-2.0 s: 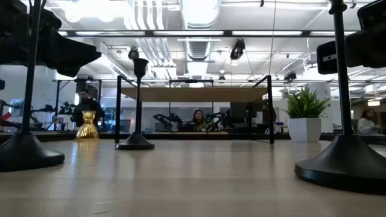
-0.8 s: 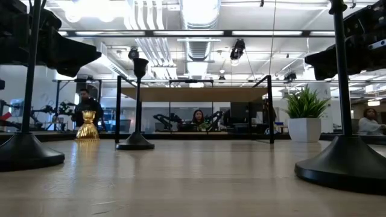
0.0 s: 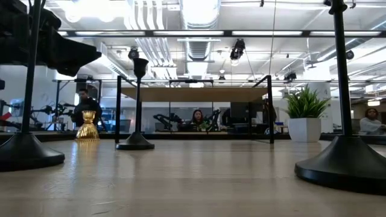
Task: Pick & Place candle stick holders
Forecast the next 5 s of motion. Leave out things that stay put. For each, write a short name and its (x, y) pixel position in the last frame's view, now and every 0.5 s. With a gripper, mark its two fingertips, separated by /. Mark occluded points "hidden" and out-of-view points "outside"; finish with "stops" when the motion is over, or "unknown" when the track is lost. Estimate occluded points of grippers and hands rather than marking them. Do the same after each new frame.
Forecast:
short black candlestick holder: (138, 105) (138, 105) (138, 105) (138, 105) (138, 105) (138, 105) (138, 105) (143, 92) (179, 46) (208, 41) (219, 54)
robot's right gripper: outside outside outside (194, 59)/(194, 59) (172, 78)/(172, 78) (144, 89)/(145, 90) (133, 88)/(137, 90) (136, 83)/(137, 83) (181, 22)/(181, 22) (206, 31)/(206, 31) (217, 46)/(217, 46)

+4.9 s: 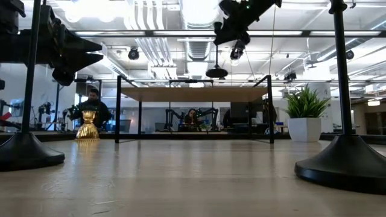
short black candlestick holder: (217, 52) (227, 65) (231, 71) (238, 72) stops
robot's right gripper: (215, 43)/(215, 43) (225, 59)/(225, 59) (228, 68)/(228, 68) (235, 68)/(235, 68) (234, 69)/(234, 69) (238, 67)/(238, 67) (237, 68)/(237, 68) (240, 73)/(241, 74) (239, 71)/(244, 74) (251, 67)/(257, 71) (274, 15)/(276, 23)

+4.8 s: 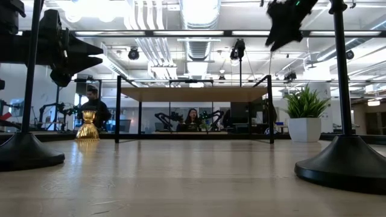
robot's right gripper: (266, 44)/(270, 49) outside outside/(336, 4) outside outside outside outside outside outside outside outside

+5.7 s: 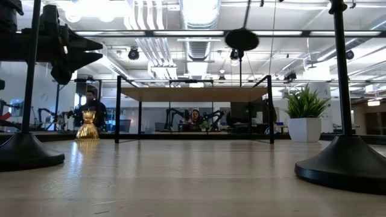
tall black candlestick holder: (246, 12) (233, 30) (225, 43) (224, 48) stops
robot's right gripper: outside (223, 17)/(223, 17) (223, 31)/(223, 31) (220, 41)/(220, 41) (218, 44)/(218, 44) (218, 43)/(219, 46) (218, 42)/(222, 48) (236, 34)/(240, 41) outside/(272, 9) outside outside

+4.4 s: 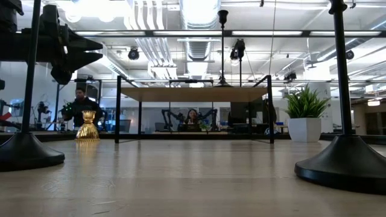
gold ribbed candle holder: hidden hidden hidden hidden hidden hidden (311, 52) (271, 43) (225, 32) (207, 27) (202, 25)
robot's left gripper: (102, 59)/(102, 50) (102, 59)/(102, 50) (102, 58)/(102, 49) (102, 58)/(102, 49) (102, 58)/(102, 49) (102, 58)/(102, 49) (102, 51)/(102, 41) (112, 35)/(110, 25) (147, 23)/(147, 15) (182, 18)/(181, 9) (200, 22)/(200, 13)
robot's right gripper: outside outside outside outside outside outside (368, 51)/(369, 52) (273, 28)/(274, 30) (229, 20)/(229, 21) (211, 16)/(211, 17) (210, 14)/(210, 15)

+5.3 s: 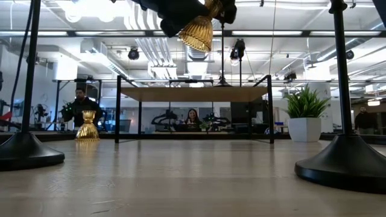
gold ribbed candle holder: (201, 25) (198, 24) (196, 23) (194, 22) (189, 21) (184, 21) (179, 21) (187, 48) (196, 69) (201, 76) (206, 79)
robot's left gripper: (207, 24)/(207, 13) (211, 22)/(212, 4) (213, 22)/(213, 7) (212, 21)/(213, 11) (207, 21)/(207, 13) (194, 8)/(195, 0) (188, 18)/(191, 13) (195, 46)/(198, 43) (203, 64)/(206, 62) (203, 73)/(207, 71) (211, 74)/(214, 72)
robot's right gripper: (210, 13)/(210, 14) (208, 12)/(208, 13) (206, 10)/(206, 11) (206, 9)/(206, 11) outside/(208, 7) outside outside (276, 15)/(282, 21) (281, 34)/(286, 40) (284, 42)/(290, 47) (285, 43)/(290, 47)

